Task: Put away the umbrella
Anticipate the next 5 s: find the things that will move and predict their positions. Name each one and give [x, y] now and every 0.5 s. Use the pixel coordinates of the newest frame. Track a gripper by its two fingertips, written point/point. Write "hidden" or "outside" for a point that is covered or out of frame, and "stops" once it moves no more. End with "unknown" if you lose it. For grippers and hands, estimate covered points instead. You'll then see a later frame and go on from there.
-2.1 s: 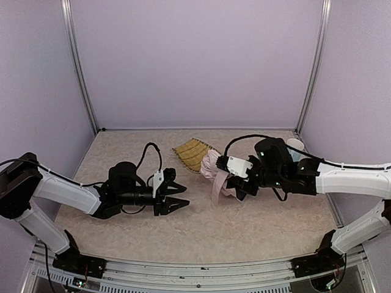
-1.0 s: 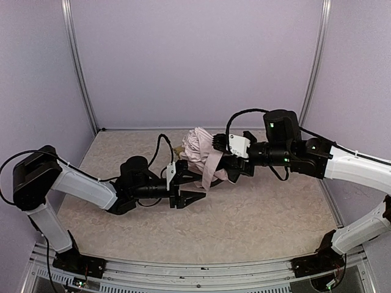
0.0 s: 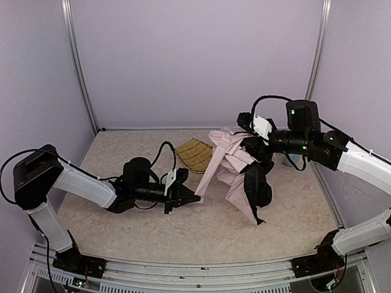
pink and black folding umbrella: [243, 172] [238, 198] [243, 215] [243, 215] [238, 213] [223, 210] [209, 209] [209, 209] [213, 199] [220, 180] [228, 154]
robot's left gripper: [200, 198]/[200, 198] [201, 204]/[201, 204] [200, 213]/[200, 214] [195, 211]/[195, 211] [195, 206]/[195, 206] [197, 167]/[197, 167] [192, 171]/[192, 171] [194, 172]/[194, 172] [194, 177]/[194, 177] [189, 198]/[189, 199] [190, 212]/[190, 212]
robot's right gripper: [238, 141]/[239, 138] [237, 185]/[237, 184] [232, 179]/[247, 163] [251, 183]/[269, 178] [259, 201]/[277, 200] [228, 207]/[242, 206] [226, 201]/[242, 195] [222, 205]/[233, 192] [220, 200]/[223, 196] [237, 177]/[241, 174] [243, 146]/[246, 143]

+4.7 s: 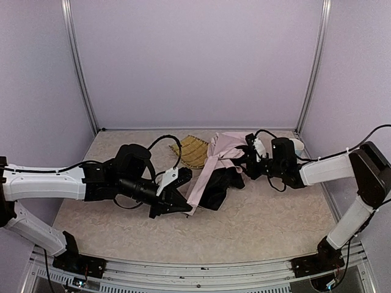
pink and black folding umbrella: [224, 169] [231, 143] [230, 147] [219, 173] [204, 208] [197, 219] [195, 219] [194, 220] [194, 220] [195, 220] [199, 220]
robot's left gripper: [191, 208]/[191, 208] [192, 215]/[192, 215] [193, 207]/[193, 208] [204, 184]/[204, 185] [203, 171]/[203, 171] [191, 176]/[191, 176] [184, 177]/[184, 177] [171, 150]/[180, 161] [176, 155]/[184, 165] [182, 211]/[185, 234] [194, 221]/[195, 234]
robot's right gripper: [238, 163]/[242, 161] [247, 139]/[250, 135] [250, 143]/[250, 137] [233, 175]/[231, 166] [217, 227]/[216, 220] [208, 237]/[208, 231] [203, 237]/[203, 232] [202, 238]/[202, 234] [202, 238]/[202, 234] [203, 236]/[203, 233] [209, 233]/[211, 228]

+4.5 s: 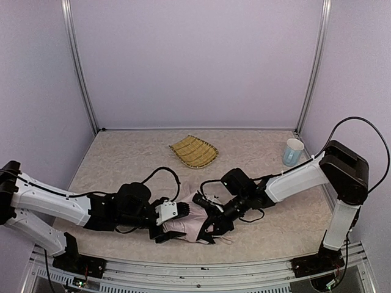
pink and black folding umbrella: [195, 220] [199, 220] [202, 220] [206, 220] [205, 219] [203, 220] [204, 223] [206, 221] [210, 218] [214, 216] [216, 215]
robot's left gripper: [182, 211]/[185, 234] [194, 221]/[195, 234] [199, 222]/[199, 232] [199, 222]/[199, 229] [199, 222]/[199, 229] [174, 192]/[178, 204] [184, 211]/[185, 229] [195, 214]/[194, 232] [200, 220]/[200, 226] stops
robot's right gripper: [203, 236]/[203, 233] [209, 233]/[211, 228] [224, 211]/[234, 193] [213, 237]/[213, 210] [210, 227]/[209, 220] [209, 231]/[209, 224] [208, 235]/[209, 229] [209, 234]/[209, 229] [211, 228]/[215, 215] [225, 180]/[234, 174] [199, 196]/[213, 188]

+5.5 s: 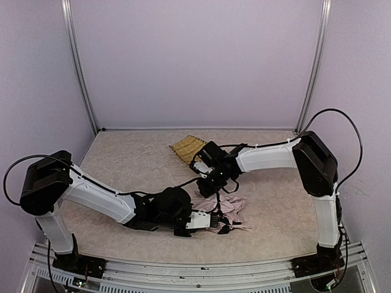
pink and black folding umbrella: [216, 215] [216, 216] [216, 216] [216, 216] [215, 214] [214, 213] [215, 215] [216, 219] [216, 224] [214, 219] [209, 193]
robot's left gripper: [203, 221]/[202, 226] [206, 226]/[205, 231] [205, 222]/[205, 227] [206, 218]/[206, 222] [206, 219]/[206, 222] [204, 218]/[204, 221] [200, 216]/[201, 223] [185, 176]/[192, 185] [185, 195]/[194, 204] [176, 179]/[184, 188] [169, 158]/[179, 175]
robot's right gripper: [202, 192]/[202, 192] [219, 140]/[219, 140] [222, 174]/[229, 170] [227, 224]/[228, 208] [221, 229]/[219, 209] [219, 227]/[217, 209] [217, 223]/[216, 216] [224, 231]/[222, 224] [223, 231]/[221, 224] [222, 229]/[221, 221] [221, 183]/[224, 175]

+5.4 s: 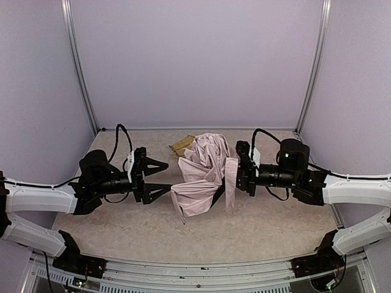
pink and black folding umbrella: [205, 173] [206, 167] [204, 169] [203, 173] [201, 182] [197, 189] [195, 187] [194, 183] [198, 175] [208, 154] [208, 132]
robot's left gripper: [168, 166]/[172, 186] [185, 174]/[188, 201] [206, 148]/[208, 171] [214, 156]/[214, 162] [199, 169]/[198, 175] [200, 190]/[197, 198] [205, 183]/[203, 191] [203, 167]/[203, 174] [202, 155]/[205, 178] [173, 143]/[179, 171] [209, 170]/[209, 195]
robot's right gripper: [219, 174]/[222, 167] [223, 166]/[225, 159] [214, 174]/[215, 168] [207, 183]/[208, 176] [229, 193]/[231, 162] [224, 188]/[218, 156] [193, 213]/[184, 183] [182, 188]/[182, 175] [187, 182]/[188, 174] [206, 156]/[209, 149] [203, 130]/[205, 122]

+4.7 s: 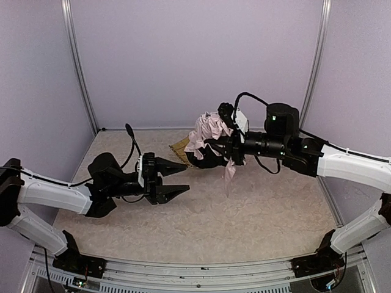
pink and black folding umbrella: [210, 142] [207, 127] [208, 129] [226, 141] [234, 154] [221, 179] [203, 209] [197, 214] [197, 218] stops
robot's left gripper: [187, 167]/[188, 187] [220, 169]/[219, 196] [220, 191]/[220, 191] [199, 187]/[199, 188] [202, 180]/[202, 180] [211, 171]/[211, 171] [202, 196]/[202, 196] [194, 171]/[197, 180] [152, 140]/[163, 150] [154, 204]/[160, 219] [168, 205]/[176, 222]
robot's right gripper: [205, 142]/[209, 135] [202, 129]/[204, 121] [205, 129]/[207, 121] [231, 137]/[236, 132] [227, 149]/[230, 143] [209, 189]/[209, 181] [195, 224]/[195, 218] [193, 230]/[192, 223] [193, 234]/[192, 228] [192, 231]/[192, 226] [191, 229]/[191, 224]

